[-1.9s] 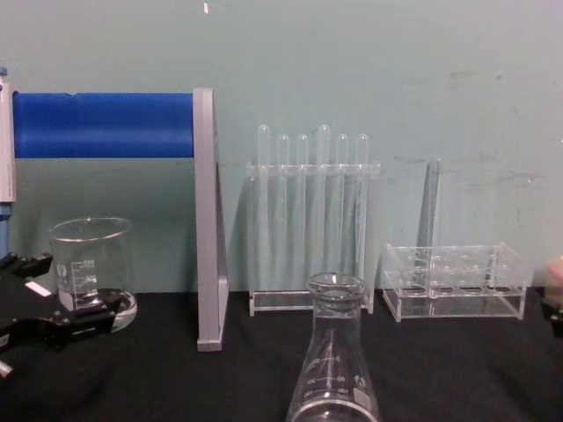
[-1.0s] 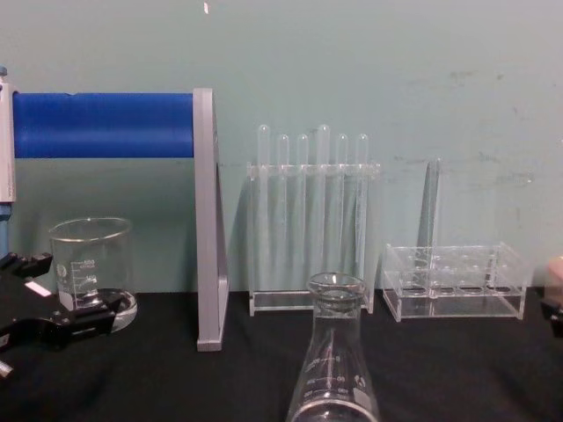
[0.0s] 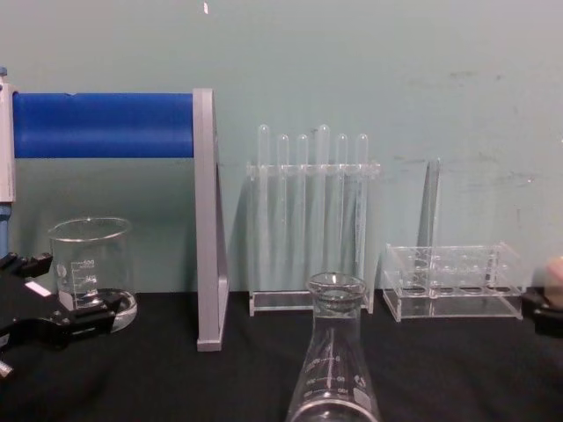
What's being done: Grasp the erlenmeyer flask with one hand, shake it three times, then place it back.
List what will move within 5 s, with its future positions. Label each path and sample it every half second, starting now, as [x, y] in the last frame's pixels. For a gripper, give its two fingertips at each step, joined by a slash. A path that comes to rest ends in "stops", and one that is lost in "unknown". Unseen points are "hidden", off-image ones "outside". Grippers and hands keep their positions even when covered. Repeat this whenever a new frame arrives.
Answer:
robot's right gripper: [529, 299]/outside [460, 320]/[519, 289] [406, 343]/[460, 304] [360, 352]/[413, 308] [327, 347]/[379, 302] [305, 330]/[358, 286] [293, 319]/[347, 278] [288, 323]/[342, 282] [289, 326]/[343, 284] [293, 321]/[338, 287] [304, 312]/[329, 294]

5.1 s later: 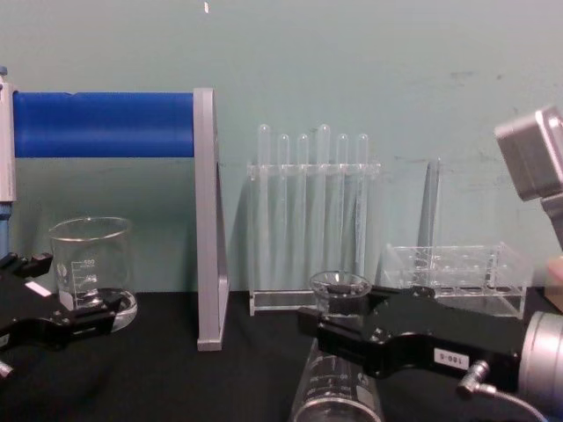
glass erlenmeyer flask: [338, 366] [365, 314] [380, 257] [382, 251] [375, 260] [320, 280] [256, 315] [315, 291] [374, 267] [433, 244] [479, 234]
robot's right gripper: [305, 312]/[329, 293] [334, 239]/[359, 226] [350, 180]/[377, 168] [352, 174]/[379, 163] [346, 182]/[373, 171] [287, 195]/[316, 183] [219, 219]/[250, 203] [186, 239]/[220, 220] [285, 210]/[313, 197] [409, 174]/[436, 165] [466, 165]/[494, 156]

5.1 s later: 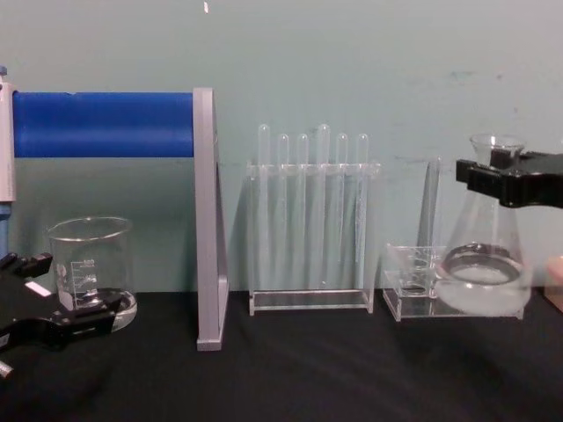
glass erlenmeyer flask: [488, 232] [405, 252] [302, 285] [253, 316] [295, 292] [393, 239] [461, 218] [446, 223] [386, 249] [317, 285] [290, 300]
robot's right gripper: [464, 165]/[492, 157] [380, 176]/[407, 167] [268, 195]/[297, 183] [203, 228]/[236, 210] [245, 207]/[276, 192] [368, 162]/[396, 153] [446, 146]/[474, 139] [431, 149]/[459, 142] [356, 160]/[384, 151] [274, 193]/[303, 180] [240, 210]/[271, 194]

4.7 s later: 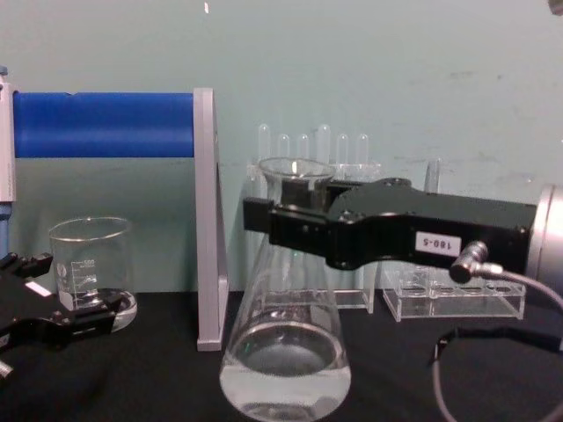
glass erlenmeyer flask: [289, 300] [291, 300] [359, 266] [441, 239] [476, 232] [453, 239] [400, 251] [368, 262] [359, 272] [354, 296] [348, 325]
robot's right gripper: [251, 205]/[281, 190] [252, 206]/[282, 191] [325, 185]/[353, 174] [419, 167]/[447, 159] [452, 164]/[480, 156] [427, 169]/[455, 160] [370, 176]/[397, 167] [336, 182]/[364, 172] [330, 188]/[358, 178] [325, 212]/[353, 201] [317, 250]/[344, 237]

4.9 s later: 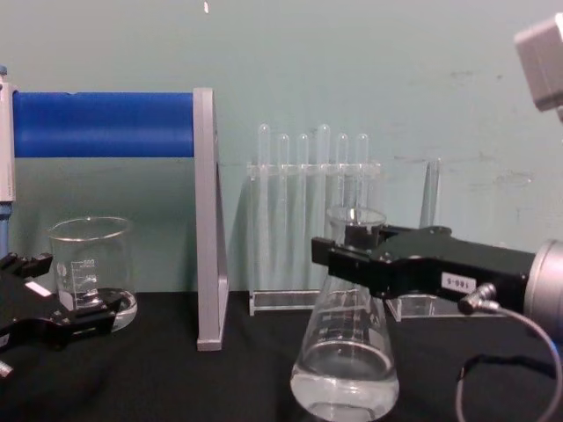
glass erlenmeyer flask: [348, 322] [346, 338] [344, 353] [343, 358] [342, 362] stops
robot's right gripper: [318, 244]/[345, 232] [314, 273]/[341, 260] [313, 288]/[339, 275] [312, 295]/[339, 281] [311, 303]/[338, 289] [310, 306]/[337, 292] [304, 312]/[341, 292] [294, 318]/[353, 286] [301, 326]/[358, 291] [359, 350]/[410, 308] [445, 312]/[500, 281]

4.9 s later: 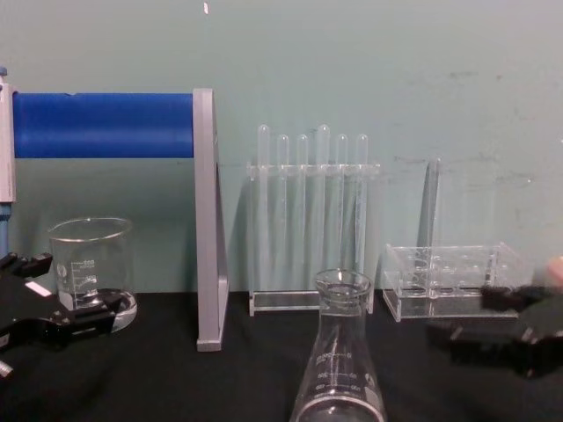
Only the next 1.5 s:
robot's right gripper: [429, 329]/[481, 294] [470, 274]/[534, 250] [452, 290]/[517, 260] [453, 297]/[517, 266]

